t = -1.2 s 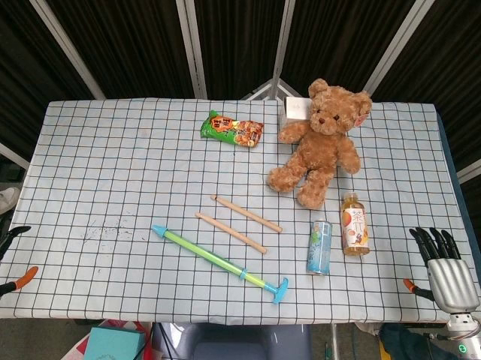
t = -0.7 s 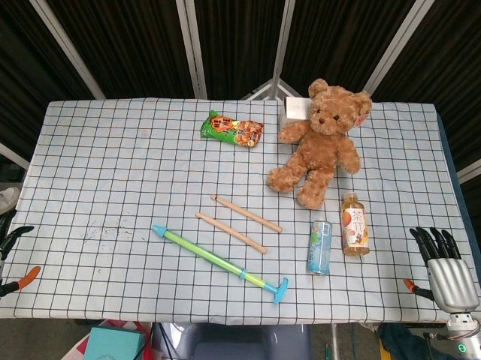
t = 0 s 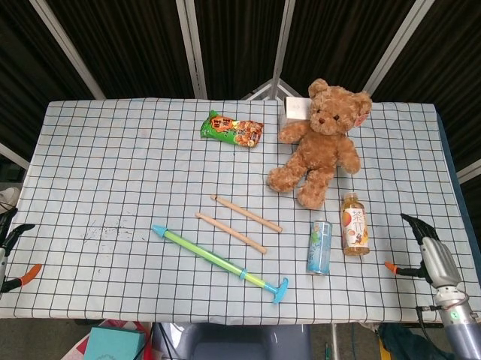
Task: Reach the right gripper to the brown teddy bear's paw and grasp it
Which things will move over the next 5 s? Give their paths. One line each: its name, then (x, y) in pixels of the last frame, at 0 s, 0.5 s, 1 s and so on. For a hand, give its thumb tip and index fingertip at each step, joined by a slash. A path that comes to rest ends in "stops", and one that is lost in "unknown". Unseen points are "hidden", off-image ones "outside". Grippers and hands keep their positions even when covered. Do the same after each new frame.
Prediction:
left robot hand: (41, 265)/(35, 225) (41, 262)/(35, 223) (36, 259)/(29, 220) (32, 258)/(23, 220) (30, 259)/(21, 220) stops
right robot hand: (386, 263)/(401, 215) (366, 218)/(382, 183) (348, 188)/(362, 162) (338, 174)/(351, 152) (339, 164)/(349, 149) (341, 160)/(349, 150) (341, 161)/(348, 150) (340, 160)/(346, 148) (340, 160)/(346, 148) (343, 164)/(349, 151) (346, 167)/(352, 155)

